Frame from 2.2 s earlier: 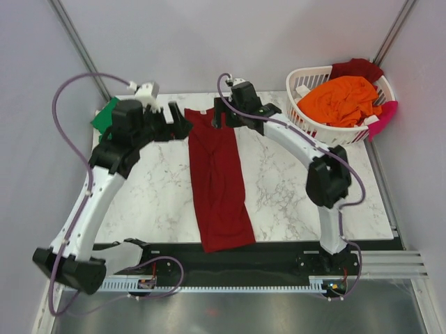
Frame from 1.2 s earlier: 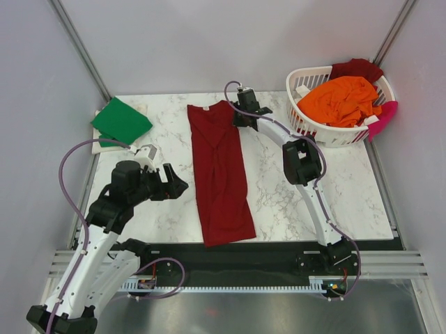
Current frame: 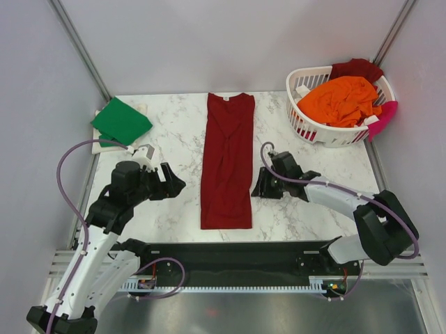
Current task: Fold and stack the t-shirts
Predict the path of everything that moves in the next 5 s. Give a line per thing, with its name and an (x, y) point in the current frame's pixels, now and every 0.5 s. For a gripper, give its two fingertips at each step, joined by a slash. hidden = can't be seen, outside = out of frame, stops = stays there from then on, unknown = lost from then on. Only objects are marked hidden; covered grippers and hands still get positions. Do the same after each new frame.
dark red t-shirt: (228, 164) (229, 164) (232, 170) (236, 177) (236, 177) (236, 177) (236, 177) (236, 177) (235, 165) (234, 152) (234, 149)
robot's left gripper: (165, 184)/(184, 183) (165, 184)/(183, 182) (166, 184)/(184, 183) (185, 201)/(203, 202) (195, 239)/(215, 239) (209, 237)/(224, 236) (219, 239)/(219, 239) (214, 237)/(214, 237) (221, 226)/(221, 226) (214, 185)/(214, 185) (217, 157)/(217, 157)
robot's right gripper: (252, 195)/(261, 196) (246, 214)/(248, 214) (246, 217)/(260, 218) (261, 232)/(281, 235) (265, 239)/(278, 240) (257, 240)/(269, 241) (263, 242)/(263, 242) (268, 242)/(268, 242) (259, 210)/(259, 210) (262, 173)/(262, 173) (258, 154)/(258, 154)

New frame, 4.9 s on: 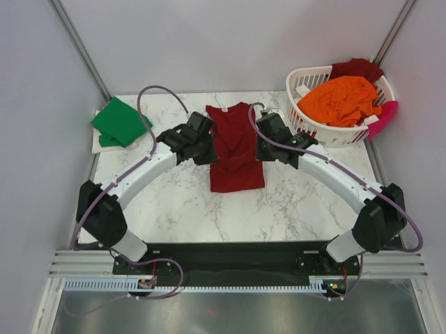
robot's left gripper: (216, 161)/(216, 161) (215, 156)/(215, 156) (202, 132)/(216, 129) (218, 162)/(229, 161) (222, 183)/(230, 183) (219, 181)/(228, 181) (216, 181)/(224, 181) (211, 191)/(217, 191) (206, 193)/(215, 193) (202, 191)/(216, 191) (203, 192)/(220, 190)
robot's right gripper: (258, 155)/(258, 155) (255, 150)/(255, 150) (255, 124)/(275, 125) (253, 147)/(253, 147) (246, 149)/(246, 149) (258, 127)/(266, 129) (256, 178)/(256, 178) (263, 185)/(263, 185) (279, 186)/(285, 187) (271, 188)/(286, 191) (262, 185)/(273, 188)

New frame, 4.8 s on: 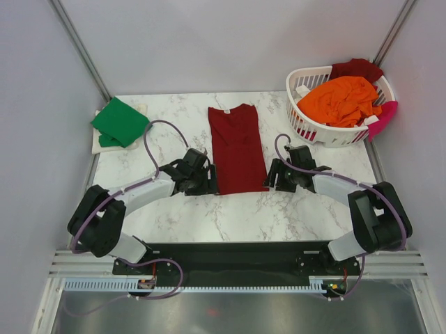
dark red t-shirt: (238, 151) (238, 151) (239, 158) (240, 164) (235, 170) (233, 165) (232, 160) (232, 155) (229, 153) (224, 153) (222, 154)
robot's left gripper: (201, 193)/(219, 191) (207, 191)/(220, 188) (216, 193)/(216, 193) (211, 198)/(211, 198) (205, 201)/(205, 201) (208, 163)/(208, 163) (207, 137)/(207, 137) (210, 136)/(210, 136) (203, 139)/(203, 139) (197, 145)/(197, 145) (192, 148)/(193, 148)
robot's right gripper: (263, 186)/(276, 189) (262, 186)/(268, 187) (264, 188)/(264, 188) (268, 203)/(268, 203) (270, 195)/(270, 195) (265, 161)/(265, 161) (257, 143)/(257, 143) (247, 133)/(262, 138) (251, 126)/(263, 130) (248, 162)/(250, 163) (249, 164)/(255, 166)

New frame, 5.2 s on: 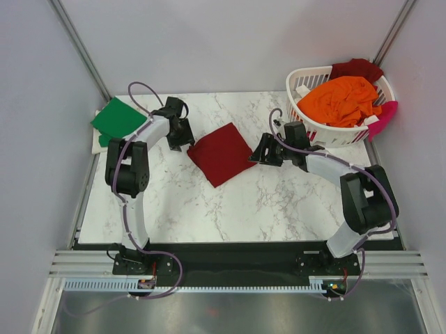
dark red t-shirt: (222, 154) (222, 155) (222, 158) (223, 164) (223, 164) (227, 167) (203, 144) (167, 114) (132, 112) (124, 117) (122, 120)
robot's left gripper: (181, 150)/(193, 146) (171, 143)/(187, 138) (171, 167)/(187, 163) (185, 160)/(199, 155) (192, 153)/(201, 149) (206, 151)/(206, 151) (187, 122)/(187, 122) (157, 91)/(157, 91) (108, 94)/(108, 94) (94, 102)/(94, 102) (80, 112)/(88, 106)
robot's right gripper: (249, 159)/(260, 162) (228, 124)/(234, 127) (232, 145)/(237, 148) (238, 132)/(248, 133) (257, 166)/(269, 163) (259, 173)/(271, 170) (261, 176)/(273, 173) (261, 178)/(273, 175) (260, 181)/(272, 179) (259, 184)/(272, 183) (259, 185)/(272, 184)

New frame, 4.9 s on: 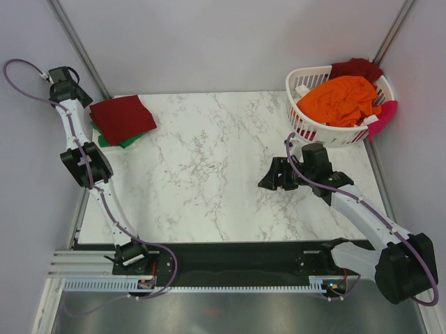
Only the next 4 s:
robot's left gripper: (82, 111)/(88, 106) (80, 113)/(92, 104) (94, 127)/(96, 124) (118, 103)/(118, 103) (127, 121)/(127, 121) (118, 102)/(123, 90) (155, 109)/(165, 99) (143, 129)/(169, 128) (168, 126)/(191, 135)
robot's right gripper: (259, 185)/(272, 184) (259, 185)/(272, 184) (259, 184)/(272, 182) (258, 185)/(271, 183) (258, 186)/(271, 185) (258, 185)/(272, 184) (261, 183)/(275, 178) (268, 185)/(280, 177) (273, 181)/(290, 177)

